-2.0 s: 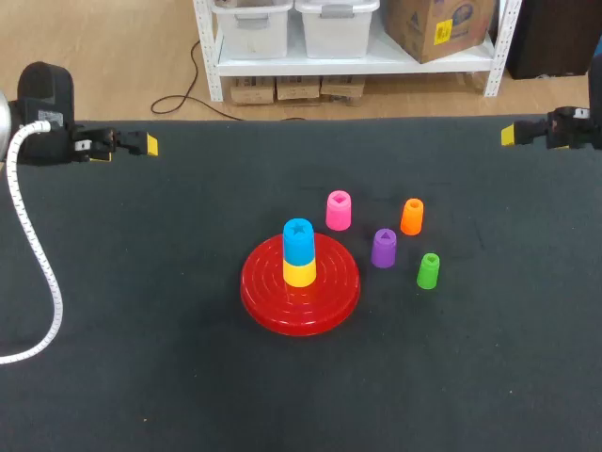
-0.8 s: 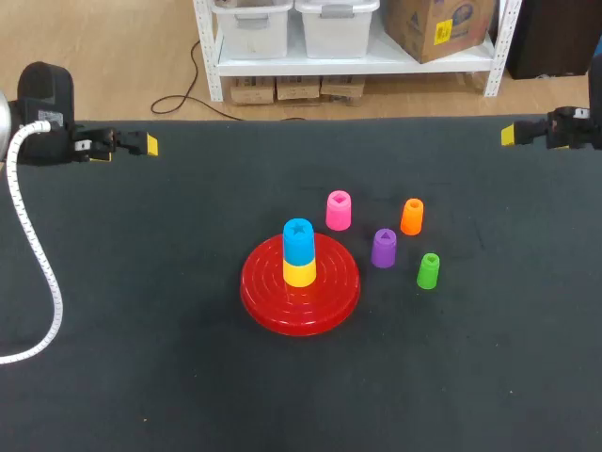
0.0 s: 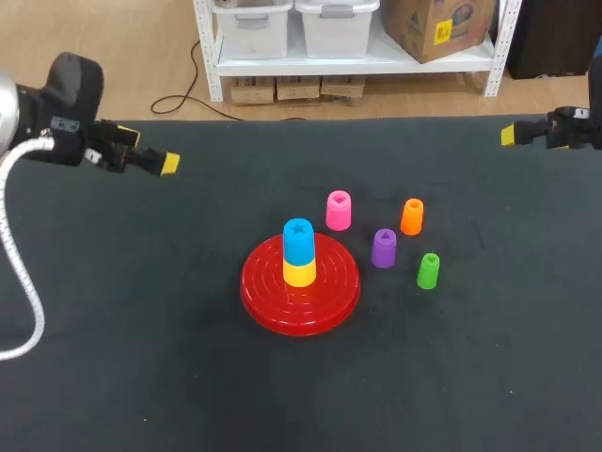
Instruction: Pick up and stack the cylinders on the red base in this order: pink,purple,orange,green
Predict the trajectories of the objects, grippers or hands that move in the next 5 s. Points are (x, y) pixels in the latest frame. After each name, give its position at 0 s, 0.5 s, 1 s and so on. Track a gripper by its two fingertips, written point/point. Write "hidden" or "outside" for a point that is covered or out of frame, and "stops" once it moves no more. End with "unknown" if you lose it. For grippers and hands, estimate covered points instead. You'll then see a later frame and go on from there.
robot's left gripper: (137, 142)/(174, 164) (149, 160)/(161, 205) (148, 174)/(147, 222) (164, 166)/(162, 211) (168, 166)/(173, 208) stops
robot's right gripper: (506, 139)/(548, 142) (506, 139)/(548, 142) (506, 139)/(548, 142) (506, 139)/(548, 142) (506, 139)/(548, 142) (506, 139)/(548, 142) (500, 141)/(542, 143) (386, 156)/(425, 139) (338, 198)/(378, 172) (332, 209)/(372, 181) (333, 211)/(376, 184)

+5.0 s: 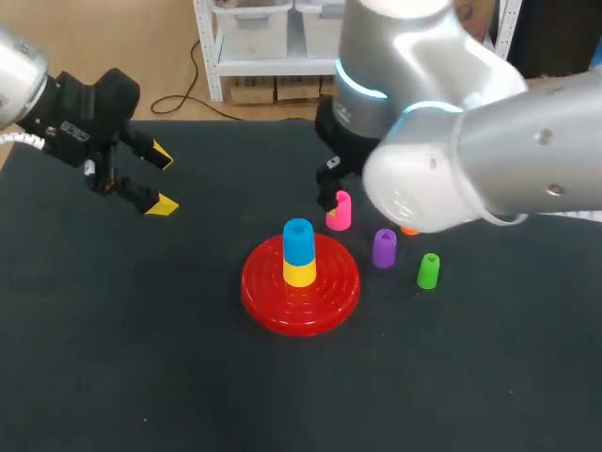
pink cylinder: (339, 211) (339, 211) (339, 211) (339, 211) (337, 194) (321, 182) (309, 191) (300, 215) (297, 220) (295, 217) (295, 216)
robot's right gripper: (333, 211)/(376, 184) (319, 210)/(363, 187) (327, 205)/(354, 192) (332, 210)/(352, 200) (333, 191)/(351, 182) (319, 168)/(336, 156) (305, 200)/(320, 185) (299, 215)/(314, 199) (297, 220)/(311, 204) (295, 192)/(326, 167) (349, 186)/(398, 159)

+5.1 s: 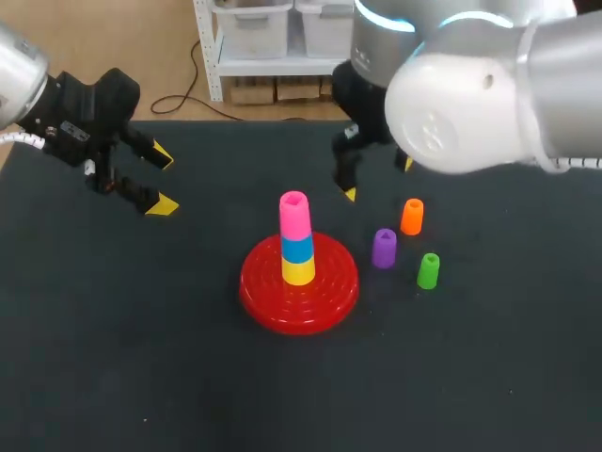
purple cylinder: (384, 249) (384, 249) (384, 249) (384, 249) (384, 249) (384, 249) (382, 234) (356, 178) (318, 174) (297, 187) (294, 189)
robot's right gripper: (352, 195)/(400, 168) (363, 235)/(408, 211) (366, 248)/(409, 220) (365, 253)/(410, 227) (371, 250)/(406, 229) (377, 247)/(398, 234) (378, 234)/(394, 226) (359, 172)/(376, 162) (315, 164)/(331, 150) (293, 183)/(308, 169) (291, 185)/(306, 171)

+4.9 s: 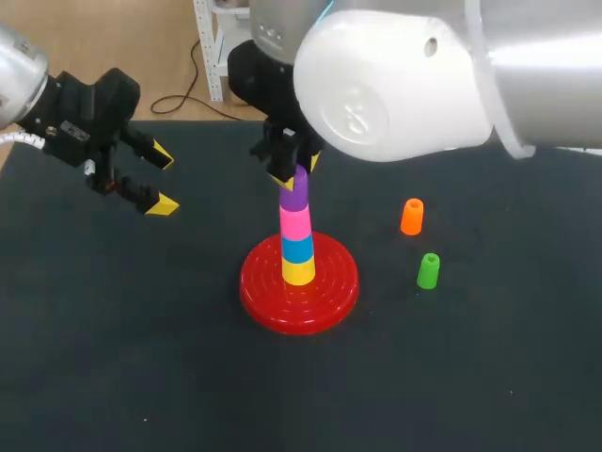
robot's right gripper: (289, 184)/(304, 170) (292, 192)/(307, 178) (285, 188)/(301, 174) (282, 185)/(297, 170) (288, 189)/(303, 175) (285, 189)/(304, 173) (305, 151)/(356, 118) (384, 154)/(438, 136) (391, 199)/(441, 181) (401, 208)/(435, 196) (408, 213)/(430, 205)

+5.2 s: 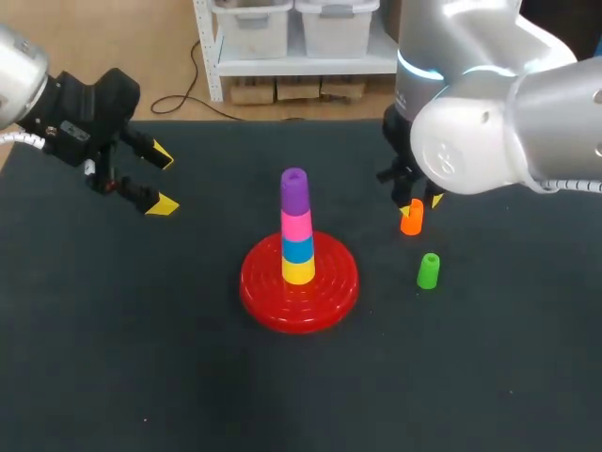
orange cylinder: (412, 217) (410, 217) (387, 180) (356, 146) (321, 142) (299, 155) (295, 162) stops
robot's right gripper: (407, 213)/(428, 205) (407, 211)/(422, 206) (387, 176)/(401, 169) (355, 126)/(369, 116) (318, 135)/(331, 122) (296, 151)/(308, 137) (291, 157)/(303, 144) (290, 156)/(303, 144) (332, 135)/(376, 107) (393, 217)/(443, 192) (405, 256)/(452, 233)

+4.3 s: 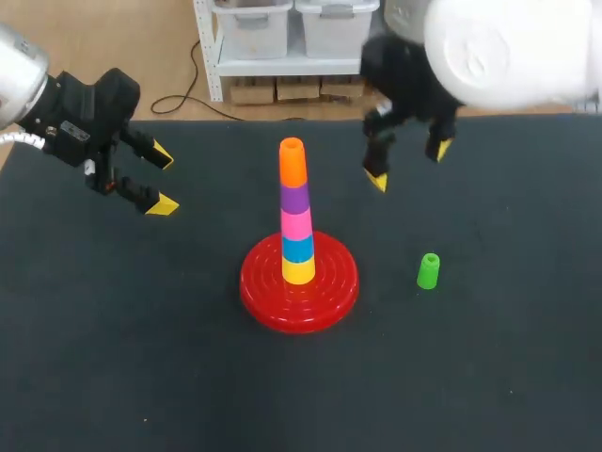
green cylinder: (428, 271) (428, 271) (428, 271) (428, 271) (428, 271) (422, 247) (409, 187) (387, 145) (326, 127) (308, 126) (295, 128)
robot's right gripper: (382, 186)/(432, 159) (402, 247)/(450, 223) (411, 264)/(458, 241) (425, 264)/(448, 252) (423, 262)/(437, 254) (423, 253)/(435, 247) (406, 178)/(418, 170) (385, 133)/(396, 122) (321, 116)/(332, 104) (298, 112)/(308, 100) (287, 117)/(297, 105)

